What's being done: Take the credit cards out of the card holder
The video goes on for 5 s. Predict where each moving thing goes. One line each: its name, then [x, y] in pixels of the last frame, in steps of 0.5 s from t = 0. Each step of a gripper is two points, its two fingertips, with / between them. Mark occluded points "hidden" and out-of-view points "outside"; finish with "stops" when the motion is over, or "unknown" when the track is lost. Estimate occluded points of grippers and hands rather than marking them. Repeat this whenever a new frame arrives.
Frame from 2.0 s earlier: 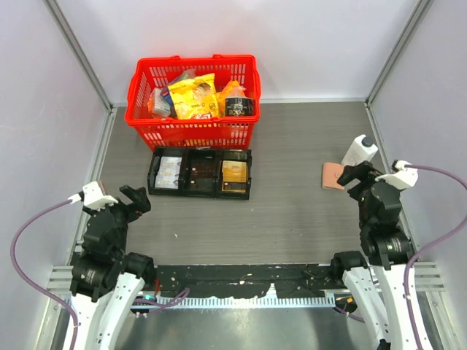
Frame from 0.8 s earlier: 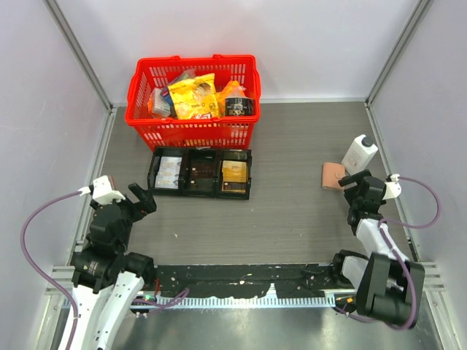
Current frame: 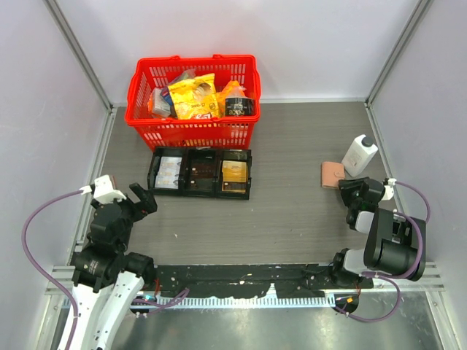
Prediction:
tan leather card holder: [333, 175] [333, 175] [333, 175] [333, 175] [330, 172] [324, 173] [300, 190] [275, 215] [268, 222] [267, 222] [264, 222]
robot's left gripper: [127, 199]/[151, 190] [128, 199]/[152, 190] [128, 199]/[152, 190] [128, 199]/[152, 190] [128, 199]/[153, 190] [140, 197]/[163, 191] [176, 203]/[193, 198] [211, 218]/[229, 217] [216, 223]/[237, 220] [233, 220]/[252, 218] [236, 225]/[255, 223]
robot's right gripper: [341, 181]/[344, 188] [343, 180]/[346, 187] [343, 181]/[345, 188] [342, 180]/[345, 187] [342, 181]/[342, 183] [336, 179]/[336, 179] [304, 191]/[304, 191] [282, 227]/[285, 229] [278, 216]/[287, 217] [271, 220]/[280, 220] [266, 223]/[274, 222]

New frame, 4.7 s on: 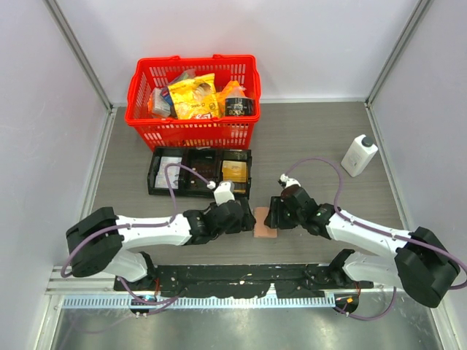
tan leather card holder: [266, 222] [262, 222] [258, 222] [255, 221] [253, 221] [253, 223] [253, 225] [253, 225] [251, 224] [247, 224] [247, 225]
robot's left gripper: [235, 222]/[255, 220] [238, 225]/[256, 223] [241, 223]/[258, 221] [244, 223]/[256, 221] [243, 225]/[248, 224] [244, 229]/[246, 228] [243, 229]/[245, 228] [242, 228]/[244, 227] [239, 226]/[240, 226] [234, 227]/[237, 227] [235, 227]/[238, 226]
robot's right gripper: [265, 223]/[274, 223] [270, 217]/[279, 217] [268, 222]/[272, 222] [263, 223]/[268, 222] [259, 217]/[263, 217] [251, 213]/[260, 211] [252, 223]/[261, 221] [258, 220]/[259, 220] [273, 217]/[274, 217] [270, 220]/[278, 220] [256, 214]/[269, 214]

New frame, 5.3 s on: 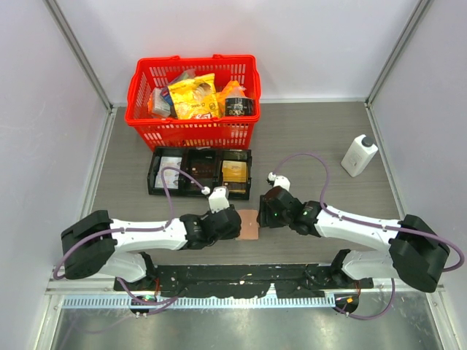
robot's left gripper: [233, 226]/[240, 226] [240, 222]/[259, 224] [240, 220]/[262, 227] [237, 219]/[252, 225] [227, 215]/[237, 218] [215, 224]/[221, 225] [219, 227]/[224, 227] [221, 229]/[225, 229] [220, 227]/[231, 228] [220, 216]/[230, 215] [235, 213]/[244, 213]
robot's right gripper: [258, 219]/[268, 218] [271, 222]/[271, 222] [267, 222]/[268, 222] [267, 222]/[267, 222] [269, 224]/[269, 225] [267, 223]/[272, 224] [260, 199]/[268, 200] [258, 215]/[262, 216] [233, 227]/[236, 226] [231, 222]/[235, 221] [243, 211]/[248, 210]

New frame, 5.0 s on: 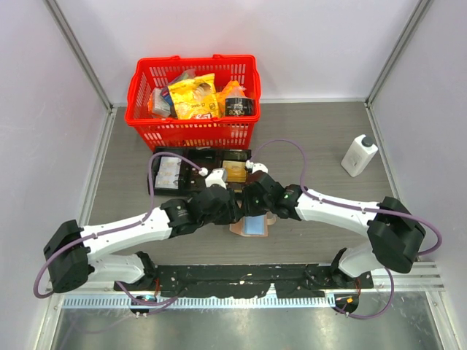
tan leather card holder: [248, 221] [246, 221] [245, 221] [245, 221] [244, 222] [244, 222] [244, 222] [244, 222] [241, 224] stops
robot's left gripper: [234, 214]/[242, 213] [227, 216]/[235, 215] [233, 217]/[237, 217] [230, 223]/[232, 223] [230, 224]/[231, 224] [230, 224]/[231, 224] [230, 225]/[231, 224] [230, 225]/[231, 224] [227, 227]/[228, 226] [222, 225]/[223, 224] [218, 224]/[220, 223]
robot's right gripper: [242, 210]/[247, 209] [229, 217]/[236, 215] [232, 216]/[233, 216] [233, 217]/[233, 217] [242, 208]/[252, 206] [248, 211]/[259, 208] [248, 212]/[259, 209] [243, 214]/[253, 211] [233, 218]/[242, 216] [223, 223]/[233, 221] [217, 223]/[226, 221]

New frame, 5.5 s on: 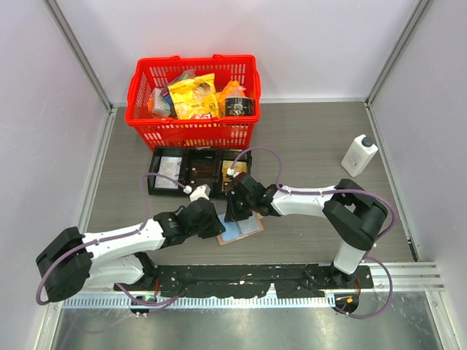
robot's left gripper: [222, 228]/[224, 228] [221, 231]/[222, 231] [218, 230]/[219, 230] [218, 230]/[219, 230] [218, 230]/[219, 230] [218, 230]/[219, 230] [218, 230]/[219, 230] [218, 230]/[219, 230] [218, 230]/[219, 230] [218, 229]/[219, 229] [214, 224]/[215, 223]
robot's right gripper: [226, 220]/[226, 220] [233, 212]/[245, 208] [242, 207]/[254, 202] [242, 210]/[253, 206] [243, 210]/[251, 207] [242, 209]/[251, 205] [242, 210]/[252, 206] [241, 211]/[249, 207] [240, 211]/[247, 208] [229, 213]/[236, 211] [219, 219]/[226, 217]

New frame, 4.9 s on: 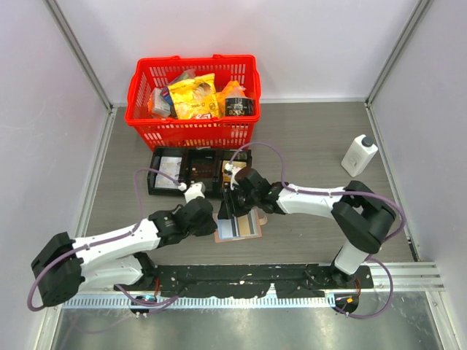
robot's left gripper: [214, 225]/[216, 225] [217, 226]/[218, 226] [219, 228]/[221, 227] [219, 228]/[221, 228] [220, 228]/[221, 228] [220, 228]/[221, 228] [220, 228]/[221, 228] [221, 227]/[222, 227] stops
robot's right gripper: [219, 217]/[226, 215] [226, 211]/[234, 210] [235, 218]/[243, 218] [234, 218]/[240, 217] [232, 219]/[237, 218] [234, 221]/[236, 221] [238, 220]/[238, 220] stops

